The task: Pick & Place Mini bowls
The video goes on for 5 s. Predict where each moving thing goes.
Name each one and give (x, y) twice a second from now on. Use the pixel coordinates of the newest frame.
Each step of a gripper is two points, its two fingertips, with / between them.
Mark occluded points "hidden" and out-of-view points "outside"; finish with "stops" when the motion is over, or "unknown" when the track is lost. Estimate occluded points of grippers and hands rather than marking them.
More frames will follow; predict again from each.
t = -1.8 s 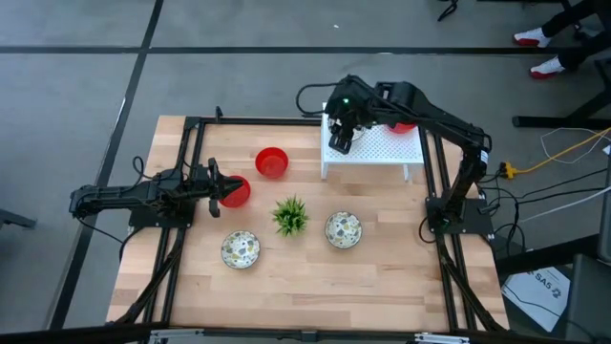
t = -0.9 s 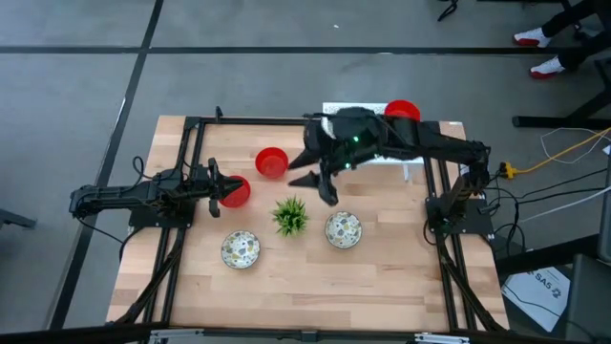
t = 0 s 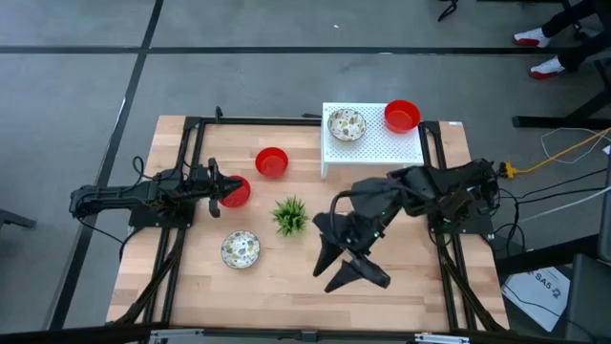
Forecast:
floral patterned mini bowl: hidden (344, 230) (344, 230) (344, 230) (344, 230) (344, 230) (344, 230) (344, 232) (342, 236) (339, 248) (338, 272)
robot's right gripper: (325, 290)/(314, 275) (343, 313)/(334, 298) (338, 289)/(337, 274) (340, 285)/(341, 270) (338, 264)/(339, 251) (340, 260)/(342, 247) (338, 256)/(340, 244) (339, 257)/(340, 245) (337, 257)/(337, 248) (343, 266)/(343, 265) (339, 294)/(339, 293)

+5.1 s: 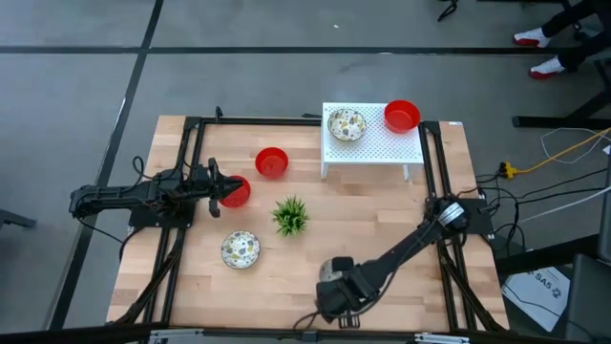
floral patterned mini bowl: (338, 277) (339, 298) (318, 296) (293, 255) (278, 219) (285, 187) (297, 155) (308, 124) (314, 110) (332, 102) (345, 115)
robot's left gripper: (243, 181)/(243, 184) (243, 181)/(243, 184) (243, 181)/(243, 184) (243, 181)/(243, 184) (243, 181)/(243, 184) (243, 181)/(243, 184) (243, 181)/(243, 184) (243, 181)/(243, 184) (243, 181)/(243, 184) (243, 181)/(243, 184) (238, 165)/(239, 166)
robot's right gripper: (340, 298)/(339, 297) (341, 320)/(341, 320) (323, 319)/(322, 318) (293, 281)/(293, 280) (277, 240)/(277, 239) (270, 209)/(270, 208) (280, 172)/(281, 172) (302, 142)/(303, 141) (309, 130)/(310, 130) (331, 120)/(331, 119) (342, 119)/(342, 119)

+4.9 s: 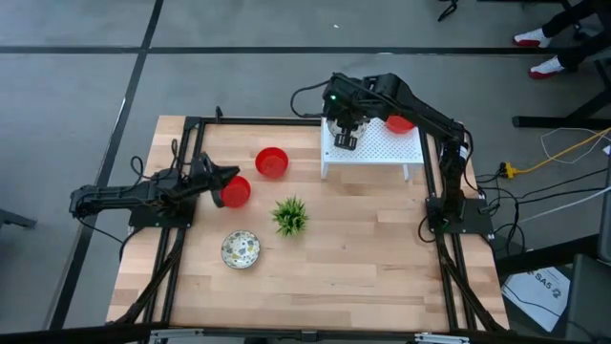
robot's right gripper: (341, 120)/(342, 119) (343, 124)/(343, 123) (344, 128)/(344, 128) (344, 128)/(344, 128) (345, 130)/(345, 130) (346, 129)/(347, 129) (356, 132)/(356, 131) (347, 131)/(347, 131) stops

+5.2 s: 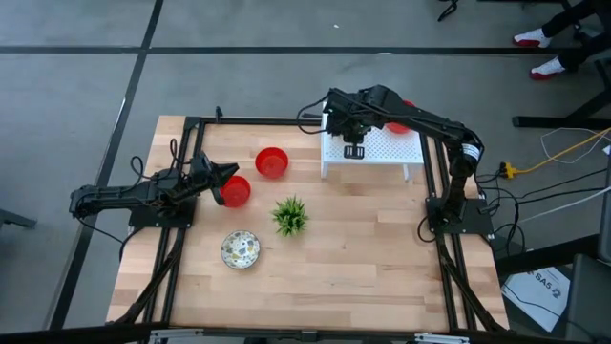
robot's left gripper: (238, 165)/(239, 167) (238, 165)/(239, 167) (238, 165)/(239, 167) (238, 165)/(239, 166) (238, 165)/(239, 166) (238, 165)/(239, 166) (238, 165)/(239, 167) (238, 165)/(239, 167) (238, 165)/(239, 167) (238, 165)/(239, 167) (242, 178)/(242, 179)
robot's right gripper: (349, 135)/(349, 130) (347, 135)/(348, 124) (349, 130)/(349, 128) (348, 133)/(348, 133) (346, 134)/(346, 134) (343, 135)/(343, 134) (332, 142)/(332, 142) (326, 166)/(326, 165) (311, 203)/(312, 202) (318, 245)/(319, 244) (324, 272)/(325, 271)

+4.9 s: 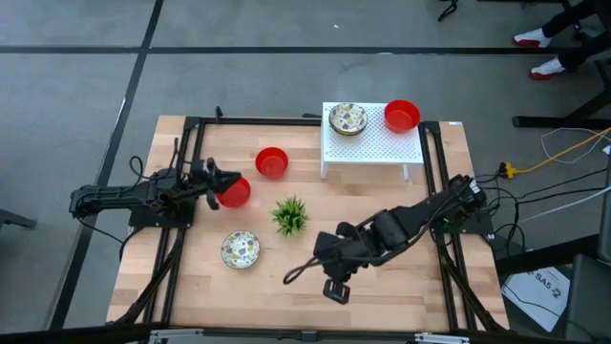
red mini bowl: (234, 191) (234, 191) (234, 191) (234, 191) (234, 191) (234, 191) (245, 191) (251, 207) (238, 227) (225, 247) (231, 249)
robot's left gripper: (241, 174)/(241, 176) (242, 190)/(242, 190) (242, 200)/(244, 207) (240, 199)/(242, 209) (237, 201)/(240, 209) (238, 205)/(239, 209) (248, 206)/(248, 206) (244, 221)/(244, 221) (217, 239)/(217, 239) (200, 258)/(199, 258) (206, 256)/(206, 256)
robot's right gripper: (324, 271)/(324, 269) (324, 270)/(324, 268) (322, 262)/(322, 261) (322, 262)/(322, 261) (322, 262)/(322, 261) (322, 262)/(322, 261) (318, 262)/(318, 261) (292, 241)/(292, 240) (264, 228)/(264, 223) (251, 241)/(246, 222) (257, 258)/(249, 246)

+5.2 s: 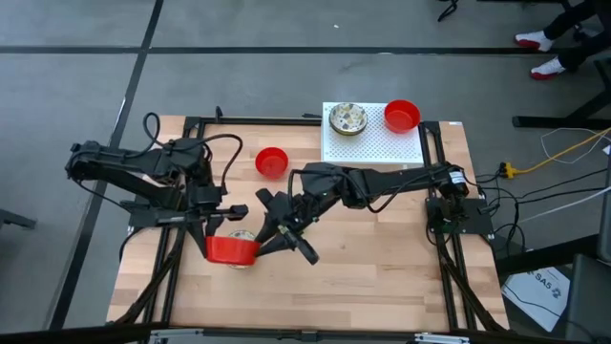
red mini bowl: (233, 250) (241, 255) (259, 255) (305, 271) (335, 262) (363, 251) (351, 230) (347, 195) (351, 166) (363, 122) (391, 79)
robot's left gripper: (209, 254)/(208, 255) (223, 252)/(210, 254) (238, 242)/(223, 247) (236, 243)/(221, 247) (237, 243)/(222, 247) (239, 242)/(223, 247) (243, 228)/(229, 234) (250, 185)/(242, 197) (245, 178)/(238, 189) (246, 174)/(240, 186) (255, 150)/(253, 161)
robot's right gripper: (255, 255)/(251, 249) (260, 260)/(260, 260) (273, 266)/(273, 266) (302, 278)/(302, 278) (340, 276)/(340, 276) (347, 262)/(347, 262) (344, 245)/(344, 245) (340, 215)/(340, 215) (340, 190)/(340, 190) (349, 140)/(349, 140) (374, 93)/(374, 93)

